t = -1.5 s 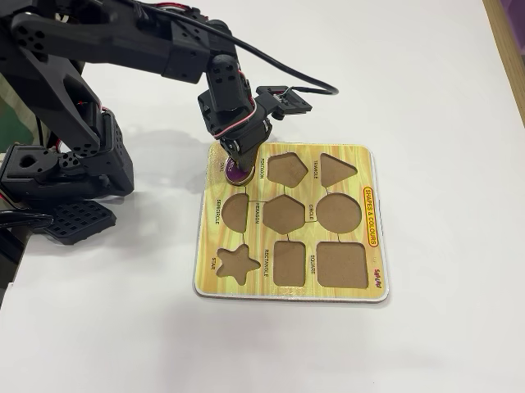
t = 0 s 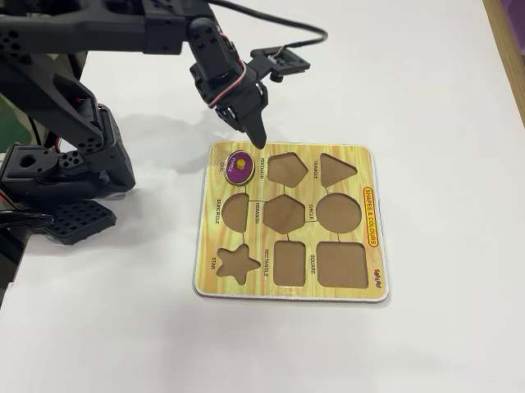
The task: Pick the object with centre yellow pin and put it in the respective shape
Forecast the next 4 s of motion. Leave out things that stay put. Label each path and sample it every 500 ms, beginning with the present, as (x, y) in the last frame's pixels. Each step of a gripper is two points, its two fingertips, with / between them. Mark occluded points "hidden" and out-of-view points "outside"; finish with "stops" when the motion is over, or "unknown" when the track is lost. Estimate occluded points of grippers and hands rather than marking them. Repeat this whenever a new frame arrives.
gripper: (247, 134)/(261, 147) (263, 104)/(270, 121) (270, 117)/(270, 139) (250, 154)/(246, 177) (242, 178)/(238, 199) (220, 190)/(215, 210) (212, 192)/(206, 212) stops

